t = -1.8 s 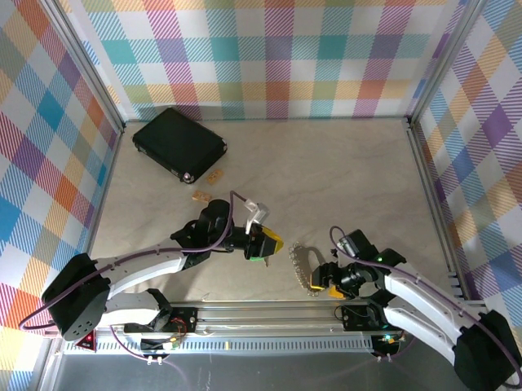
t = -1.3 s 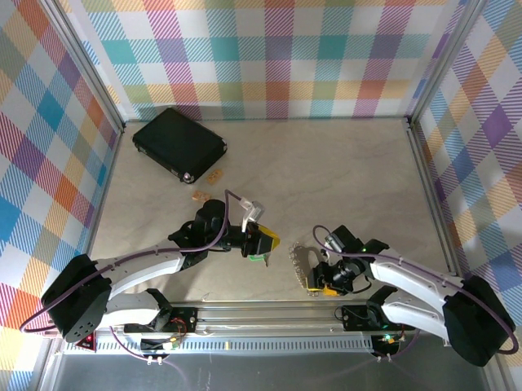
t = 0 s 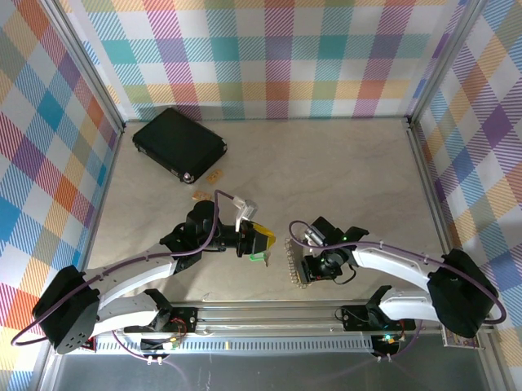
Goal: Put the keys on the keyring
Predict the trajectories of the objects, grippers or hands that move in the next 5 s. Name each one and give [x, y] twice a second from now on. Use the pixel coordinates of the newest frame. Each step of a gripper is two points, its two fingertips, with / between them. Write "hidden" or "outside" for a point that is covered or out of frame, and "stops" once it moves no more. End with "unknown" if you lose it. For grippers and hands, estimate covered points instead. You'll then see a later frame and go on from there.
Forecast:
metal keyring plate with rings: [300, 261] [299, 261] [299, 261] [299, 261] [296, 263] [289, 260] [271, 232] [265, 229] stops
robot's left gripper: [272, 235]/[275, 239] [272, 234]/[274, 238] [272, 234]/[274, 238] [271, 233]/[273, 237] [265, 227]/[266, 230] [270, 217]/[270, 220] [268, 215]/[268, 218] [264, 216]/[263, 219] [266, 214]/[266, 215] [265, 210]/[265, 219] [266, 208]/[266, 217]
robot's right gripper: [302, 279]/[313, 278] [304, 282]/[311, 280] [305, 282]/[309, 282] [306, 283]/[308, 282] [301, 273]/[301, 273] [294, 242]/[294, 242] [272, 220]/[272, 220] [272, 210]/[272, 209] [269, 212]/[270, 211] [273, 214]/[273, 213] [274, 213]/[274, 212]

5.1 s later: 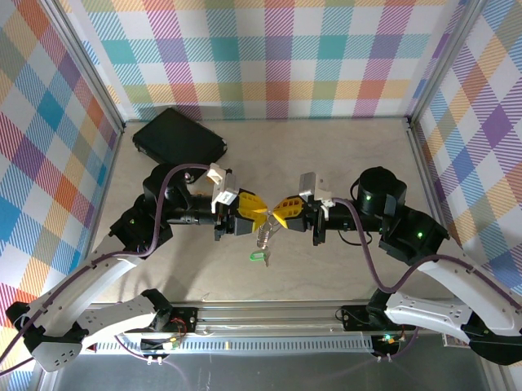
robot's left gripper: [266, 208]/[266, 217] [268, 209]/[268, 212] [268, 208]/[268, 209] [267, 212]/[267, 212] [262, 217]/[262, 217] [260, 218]/[260, 219] [260, 218]/[260, 218] [261, 212]/[261, 221] [262, 213]/[261, 220] [263, 211]/[262, 217] [265, 209]/[265, 214]
robot's right gripper: [274, 213]/[274, 212] [272, 213]/[272, 212] [272, 213]/[273, 208] [282, 214]/[284, 204] [278, 221]/[281, 209] [270, 223]/[272, 211] [267, 219]/[267, 218] [268, 223]/[268, 222] [271, 218]/[271, 217] stops

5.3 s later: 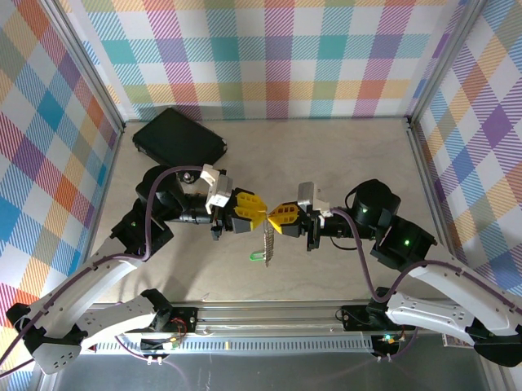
metal keyring plate with rings: [268, 236] [266, 234] [265, 229] [259, 228] [249, 235] [239, 241] [237, 244] stops
robot's left gripper: [266, 208]/[265, 215] [267, 209]/[266, 215] [266, 211]/[266, 211] [257, 208]/[257, 209] [243, 219]/[243, 219] [234, 225]/[234, 225] [233, 226]/[233, 226] [232, 225]/[233, 225] stops
robot's right gripper: [269, 219]/[269, 218] [269, 219]/[269, 218] [268, 218]/[269, 215] [274, 221]/[287, 195] [266, 218]/[286, 212] [258, 254]/[274, 251] [258, 250]/[268, 248] [258, 255]/[268, 252] [259, 255]/[268, 252] [257, 253]/[265, 251] [263, 256]/[269, 253]

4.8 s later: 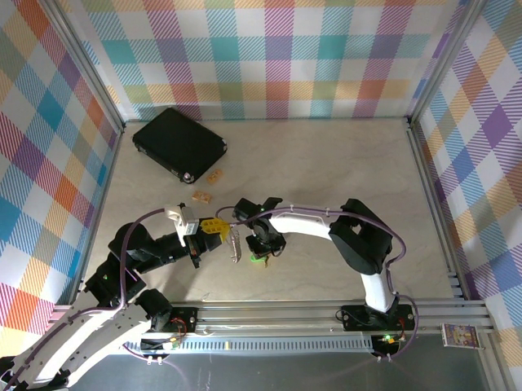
key with green tag: [260, 258] [262, 258] [267, 258] [269, 267] [274, 264] [273, 256] [274, 253] [274, 249] stops
robot's right gripper: [260, 255]/[267, 253] [266, 255]/[269, 253] [272, 253]/[273, 252] [276, 263]/[276, 263] [279, 259]/[279, 259] [275, 249]/[275, 249] [276, 245]/[276, 245] [274, 242]/[277, 241] [271, 241]/[275, 239] [274, 242]/[275, 241] [276, 239]/[278, 238]

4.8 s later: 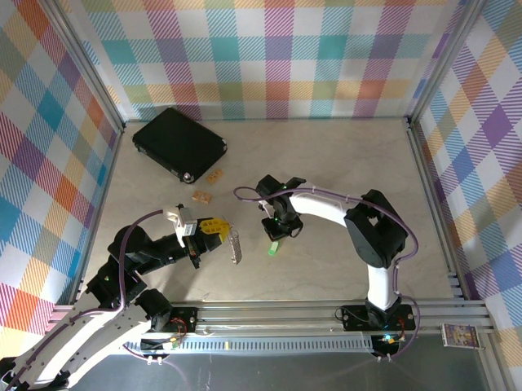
key with green tag: [274, 246] [275, 245] [275, 245] [275, 245] [275, 245] [272, 246] [265, 242] [258, 237] [251, 233] [249, 232] [247, 232]
robot's right gripper: [275, 239]/[277, 238] [275, 239]/[278, 237] [269, 242]/[277, 238] [271, 242]/[277, 237] [271, 241]/[275, 238] [274, 240]/[274, 239] [273, 232]/[274, 232] [268, 221]/[268, 220] [252, 225]/[252, 224] [249, 226]/[250, 225] [246, 225]/[246, 224]

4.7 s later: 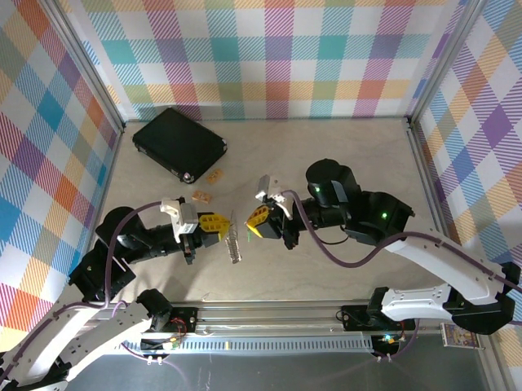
metal keyring plate with rings: [232, 238] [236, 242] [239, 247] [241, 248] [243, 248] [243, 247] [241, 247] [241, 247] [240, 246] [242, 248] [245, 249]
robot's left gripper: [230, 222]/[230, 222] [233, 224]/[233, 224] [237, 230]/[237, 230] [237, 231]/[237, 231] stops

